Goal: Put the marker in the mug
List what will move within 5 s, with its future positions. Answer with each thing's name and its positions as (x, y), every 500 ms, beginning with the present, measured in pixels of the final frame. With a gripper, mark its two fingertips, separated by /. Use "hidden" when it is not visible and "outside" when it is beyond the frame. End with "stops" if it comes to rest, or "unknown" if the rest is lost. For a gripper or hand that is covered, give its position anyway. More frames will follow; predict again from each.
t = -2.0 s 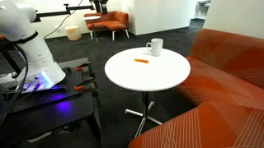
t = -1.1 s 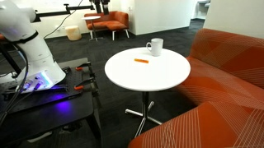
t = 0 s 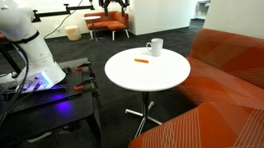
gripper: (123, 16)/(108, 16) (128, 24)/(112, 23) (131, 28)/(116, 27) (136, 29)/(121, 29) (139, 32)/(127, 34) (140, 40)/(130, 42) (141, 45)/(132, 48) (145, 48)/(136, 50) (146, 51)/(138, 53) (148, 51)/(140, 54) (148, 52)/(141, 56)

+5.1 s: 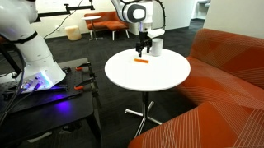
orange marker: (141, 61) (141, 61) (141, 61) (141, 59) (141, 55) (141, 50) (140, 45) (138, 39) (139, 37) (142, 33) (145, 32)
gripper: (148, 53)/(141, 57) (147, 56)/(141, 60) (146, 60)/(142, 63) (145, 60)/(144, 61) (144, 56)/(143, 57) (145, 51)/(144, 52) (142, 48)/(141, 49) (139, 38)/(138, 39) (142, 39)/(141, 40) (143, 35)/(142, 36) (147, 32)/(145, 33)

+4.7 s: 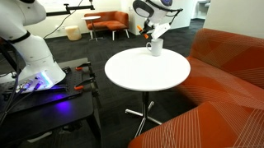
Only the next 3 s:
orange marker: (143, 32) (146, 32) (150, 31) (153, 32) hidden (156, 46) (156, 46)
gripper: (145, 34)/(143, 35) (149, 31)/(147, 32) (153, 30)/(151, 32) (155, 34)/(153, 35) (159, 35)/(154, 38) (161, 31)/(151, 37) (157, 27)/(148, 33)

